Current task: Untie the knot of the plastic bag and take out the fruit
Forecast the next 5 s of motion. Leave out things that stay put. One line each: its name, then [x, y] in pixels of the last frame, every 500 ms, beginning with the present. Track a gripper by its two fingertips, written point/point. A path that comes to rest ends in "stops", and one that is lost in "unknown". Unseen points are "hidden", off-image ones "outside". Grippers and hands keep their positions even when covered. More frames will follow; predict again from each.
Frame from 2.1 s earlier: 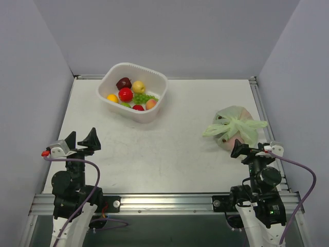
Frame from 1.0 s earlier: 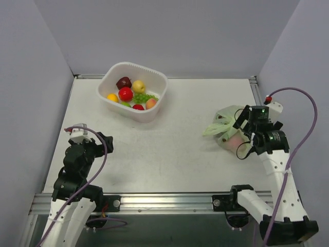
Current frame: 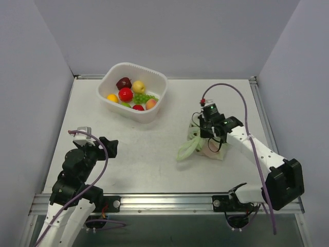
light green plastic bag: [207, 140] [181, 149] [167, 157] [169, 157] [169, 154] [170, 149] [167, 151] [167, 150] [167, 147] stops
red apple: [211, 149] [176, 148] [152, 146] hidden hidden [190, 153] [188, 156] hidden hidden [185, 152] [184, 152]
robot's left gripper: [100, 141]/[117, 140] [111, 141]/[126, 142] [136, 148]/[149, 151] [150, 151]/[165, 155] [161, 154]/[161, 154] [136, 142]/[136, 142] [139, 137]/[139, 137] [140, 137]/[140, 137] [138, 136]/[138, 136] [132, 136]/[132, 136] [126, 137]/[141, 140]
robot's right gripper: [201, 134]/[202, 134] [175, 149]/[180, 145] [175, 146]/[186, 141] [177, 150]/[182, 149] [177, 150]/[178, 150] [204, 142]/[206, 142] [182, 149]/[192, 143] [169, 161]/[175, 150] [182, 145]/[186, 139] [209, 133]/[214, 132] [193, 143]/[206, 138]

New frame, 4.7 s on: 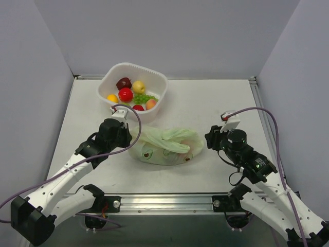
light green plastic bag: [166, 146] [164, 147] [162, 146] [160, 144] [170, 140] [175, 137] [176, 137] [177, 137] [176, 136] [190, 133] [192, 133]
red apple: [185, 152] [184, 152] [184, 153] [184, 152] [188, 152] [193, 152] [195, 153] [195, 153] [194, 153] [200, 162] [200, 163]
robot's left gripper: [131, 137]/[132, 137] [132, 138]/[147, 143] [148, 140]/[164, 152] [154, 136]/[170, 147] [146, 125]/[146, 125] [140, 111]/[140, 111] [146, 119]/[146, 119] [145, 119]/[145, 119] [137, 114]/[142, 117] [130, 113]/[146, 119] [159, 116]/[176, 122]
robot's right gripper: [205, 135]/[213, 134] [185, 145]/[199, 136] [187, 137]/[188, 136] [183, 132]/[185, 131] [196, 129]/[198, 129] [207, 131]/[212, 130] [201, 124]/[218, 116] [174, 126]/[188, 118] [188, 116]/[190, 115] [193, 123]/[194, 123] [190, 123]/[191, 123]

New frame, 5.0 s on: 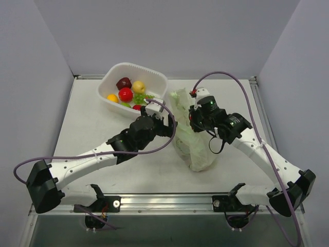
light green plastic bag: [192, 133] [190, 135] [188, 138] [183, 135] [179, 132] [174, 134] [169, 142] [166, 144] [169, 143] [167, 146] [170, 145]
red apple: [200, 163] [200, 163] [199, 163] [195, 162] [189, 161] [185, 161] [181, 160] [179, 160] [179, 154] stops
red-orange fruit: hidden hidden [183, 127] [178, 127] [174, 125] hidden hidden hidden hidden [162, 135] hidden
dark green avocado: hidden hidden [172, 129] [165, 130] [160, 129] [157, 132] [154, 136] hidden [156, 130] [146, 138] hidden
robot's left gripper: [160, 116]/[177, 122] [164, 108]/[182, 112] [152, 115]/[167, 114] [141, 120]/[141, 120] [147, 115]/[147, 115] [149, 120]/[149, 120] [141, 122]/[141, 122] [134, 127]/[134, 127] [124, 121]/[140, 121] [127, 131]/[142, 134] [135, 137]/[149, 143]
robot's right gripper: [191, 123]/[192, 123] [191, 119]/[193, 119] [191, 119]/[192, 118] [208, 114]/[210, 115] [189, 101]/[206, 100] [177, 121]/[192, 113] [187, 163]/[188, 162] [187, 175]/[194, 173] [180, 152]/[196, 145] [172, 145]/[187, 137] [160, 119]/[164, 118]

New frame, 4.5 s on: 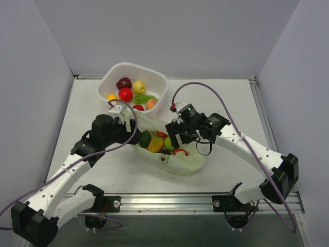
light green plastic bag: [167, 146] [170, 145] [173, 144] [172, 145] [171, 148] [173, 146] [175, 144] [177, 144] [181, 147] [179, 142] [179, 140]
red apple: [180, 155] [179, 155] [179, 156] [178, 156] [176, 156] [178, 153] [180, 150] [181, 150] [190, 153] [187, 151] [187, 149]
dark purple round fruit: [164, 154] [164, 153] [164, 153] hidden hidden hidden hidden hidden [175, 150] [172, 147] [172, 146]
green apple: [171, 144] [171, 145] [170, 146] [170, 146] hidden hidden [183, 138] [183, 138] [185, 139] [186, 137] [186, 136]
yellow-orange mango: [156, 145] [156, 144] [157, 143] hidden [155, 142] hidden hidden hidden [171, 137] [170, 134] [171, 134]
red-orange fruit: [162, 135] hidden hidden hidden hidden hidden [180, 129] [180, 129] hidden [179, 131] [180, 130]
robot's left gripper: [127, 132]/[142, 134] [135, 137]/[149, 143] [140, 137]/[151, 150] [170, 139]/[180, 151] [165, 162]/[171, 169] [165, 171]/[168, 175] [171, 155]/[181, 167] [168, 145]/[180, 155] [154, 126]/[168, 128] [160, 119]/[174, 122] [165, 133]/[178, 143]
robot's right gripper: [172, 144]/[186, 137] [161, 119]/[164, 118] [176, 119]/[178, 119] [174, 127]/[188, 126] [182, 135]/[187, 135] [200, 120]/[208, 122] [195, 127]/[211, 128] [187, 149]/[202, 150] [207, 166]/[208, 166] [199, 156]/[214, 159] [191, 145]/[206, 143]

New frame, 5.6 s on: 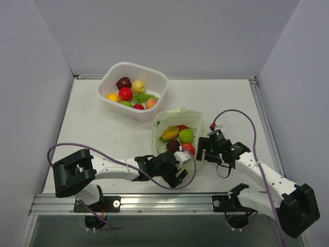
red apple: [188, 150] [188, 151] [189, 149] [190, 148] [191, 148] [186, 138] [178, 119] [148, 90] [146, 86] stops
robot's left gripper: [173, 169]/[182, 182] [175, 159]/[186, 173] [179, 144]/[194, 153] [179, 148]/[193, 155] [182, 146]/[195, 153] [179, 143]/[192, 150] [176, 131]/[188, 140] [134, 83]/[149, 82] [129, 85]/[145, 83] [145, 98]/[162, 102] [168, 139]/[183, 152]

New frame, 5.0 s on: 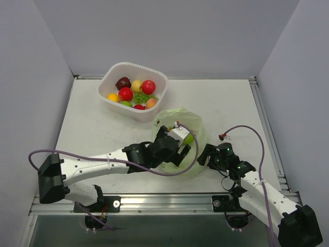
robot's left gripper: [168, 139]/[183, 152] [166, 142]/[180, 152] [167, 146]/[176, 152] [175, 142]/[185, 150] [156, 103]/[169, 108] [138, 90]/[152, 92] [139, 89]/[157, 92] [172, 124]/[186, 139] [180, 135]/[191, 149] [183, 132]/[194, 145] [183, 137]/[192, 147]

